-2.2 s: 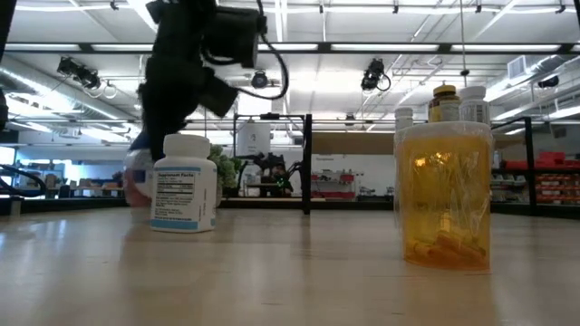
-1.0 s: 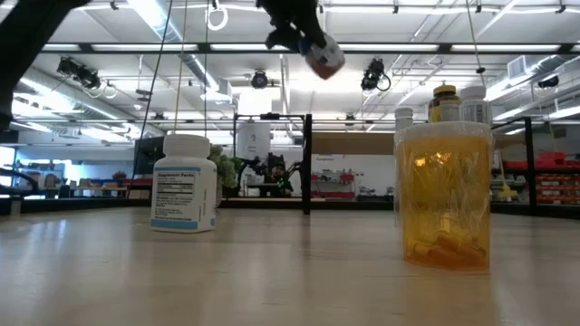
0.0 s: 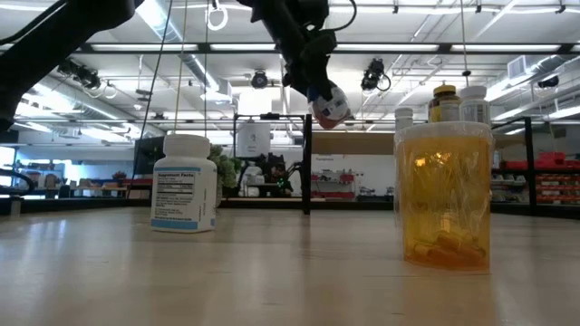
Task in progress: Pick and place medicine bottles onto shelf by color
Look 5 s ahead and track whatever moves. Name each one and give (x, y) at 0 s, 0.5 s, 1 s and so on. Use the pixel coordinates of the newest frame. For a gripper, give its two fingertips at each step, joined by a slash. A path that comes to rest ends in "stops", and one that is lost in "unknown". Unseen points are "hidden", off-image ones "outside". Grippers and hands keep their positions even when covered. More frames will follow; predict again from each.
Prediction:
clear bottle with blue cap: (328, 104) (347, 112) (347, 112) (347, 112) (347, 112) (346, 112) (343, 113) (340, 114) (337, 115) (329, 118) (328, 119)
robot's left gripper: (318, 104)/(326, 99) (319, 104)/(327, 98) (299, 66)/(308, 57) outside outside outside outside stops
robot's right gripper: outside outside outside (357, 59)/(384, 66) (347, 76)/(369, 86) (336, 97)/(357, 105) (330, 99)/(355, 108) (332, 100)/(351, 107) (331, 102)/(347, 107) (323, 106)/(338, 111) (324, 109)/(339, 114)

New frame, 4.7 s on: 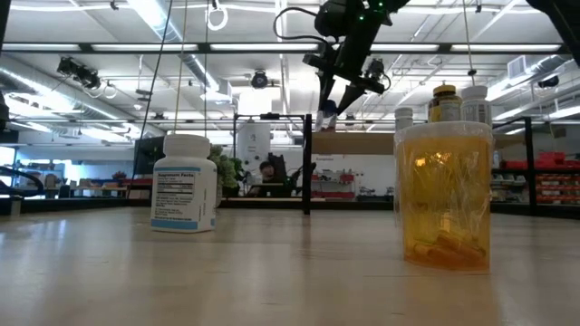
robot's left gripper: outside outside outside outside (195, 7)/outside (204, 63)/(183, 27) (184, 142)/(151, 129) (202, 132)/(166, 118) (200, 138)/(162, 127) (201, 167)/(161, 162) (207, 164)/(180, 159)
robot's right gripper: (321, 107)/(336, 113) (324, 109)/(340, 114) (325, 111)/(343, 117) (321, 79)/(339, 87) (336, 26)/(353, 41) outside outside outside outside outside outside

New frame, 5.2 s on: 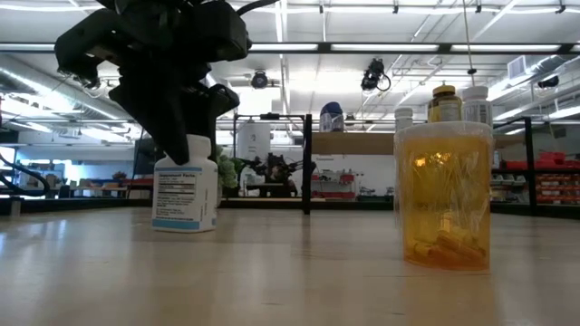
white bottle with blue-striped label: (186, 184) (260, 99) hidden hidden hidden hidden hidden hidden (353, 68) (359, 82) (365, 100)
robot's left gripper: (205, 163)/(183, 159) (270, 83)/(258, 70) outside outside outside outside outside outside outside outside outside
robot's right gripper: outside outside outside outside outside outside outside outside (338, 56)/(359, 58) (358, 95)/(378, 94) (371, 116)/(390, 114)

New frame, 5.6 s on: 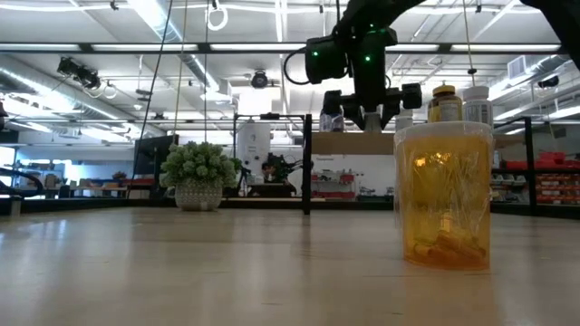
robot's right gripper: (364, 130)/(381, 129) (363, 130)/(381, 129) (357, 129)/(375, 127) (358, 127)/(376, 125) (367, 131)/(385, 127) (363, 138)/(388, 134) (364, 123)/(390, 118) (337, 76)/(365, 79) (333, 42)/(360, 52) outside/(522, 19) (417, 102)/(443, 98)

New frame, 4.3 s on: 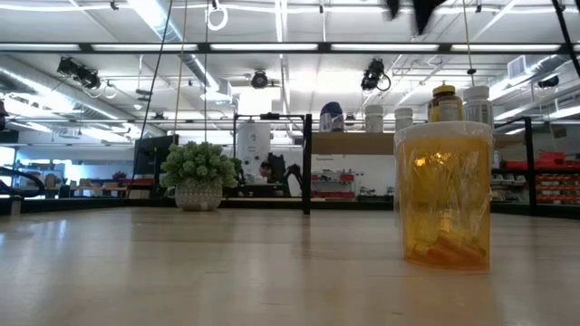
robot's right gripper: (398, 27)/(422, 42) (461, 65)/(483, 68) (379, 113)/(398, 109) (348, 87)/(370, 85) (351, 91)/(375, 94) (360, 95)/(384, 99) (369, 111)/(394, 112) (364, 111)/(388, 113) (359, 111)/(383, 113) stops

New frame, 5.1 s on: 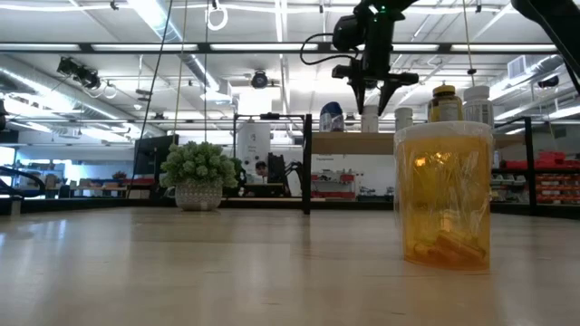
orange pill bottle with white lid: (445, 196) (445, 196) (445, 196) (445, 196) (445, 196) (445, 196) (445, 196) (445, 196) (440, 198) (426, 205) (413, 212)
robot's right gripper: (361, 111)/(378, 113) (359, 111)/(376, 113) (360, 111)/(378, 113) (359, 110)/(381, 112) (357, 104)/(380, 106) (336, 77)/(362, 85) (304, 30)/(327, 49) (328, 39)/(356, 72) (355, 38)/(428, 93) (373, 103)/(468, 147) (399, 134)/(499, 169)

